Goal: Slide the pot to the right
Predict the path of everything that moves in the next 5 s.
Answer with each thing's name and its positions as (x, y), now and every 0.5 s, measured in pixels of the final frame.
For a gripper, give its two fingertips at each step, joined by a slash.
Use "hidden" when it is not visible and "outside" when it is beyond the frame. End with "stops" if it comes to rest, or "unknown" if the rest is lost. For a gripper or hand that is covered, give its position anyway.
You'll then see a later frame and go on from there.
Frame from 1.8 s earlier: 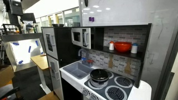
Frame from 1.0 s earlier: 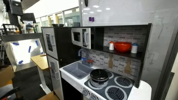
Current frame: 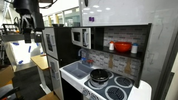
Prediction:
gray pot with black lid: (100, 78) (100, 78) (100, 78) (100, 78) (100, 78) (100, 78) (100, 78) (100, 78) (102, 78) (104, 79) (108, 79)
gripper: (40, 42)/(29, 43) (55, 55)/(46, 53) (65, 59)/(56, 56) (73, 65)/(64, 61) (76, 69)/(67, 66) (76, 70)/(67, 66) (78, 70)/(69, 67) (84, 72)/(75, 68) (88, 77)/(79, 74) (90, 77)/(81, 73) (96, 75)/(86, 72)

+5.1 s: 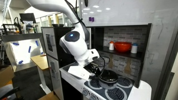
gray pot with black lid: (108, 79) (112, 80) (115, 81) (118, 81) (121, 81) stops
silver toy microwave door: (81, 38) (81, 38) (81, 38) (81, 38) (81, 38) (80, 38) (75, 38) (69, 38) stops
gripper: (97, 76)/(87, 72) (100, 77)/(90, 74) (102, 79)/(92, 75) (106, 79)/(96, 75) (108, 80)/(97, 75) (104, 86)/(93, 81) (86, 91)/(75, 84) (77, 84)/(66, 77) (76, 82)/(66, 75) stops

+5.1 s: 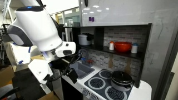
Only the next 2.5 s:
silver toy microwave door: (68, 38) (68, 38) (68, 38) (72, 38) (74, 39) (74, 39)

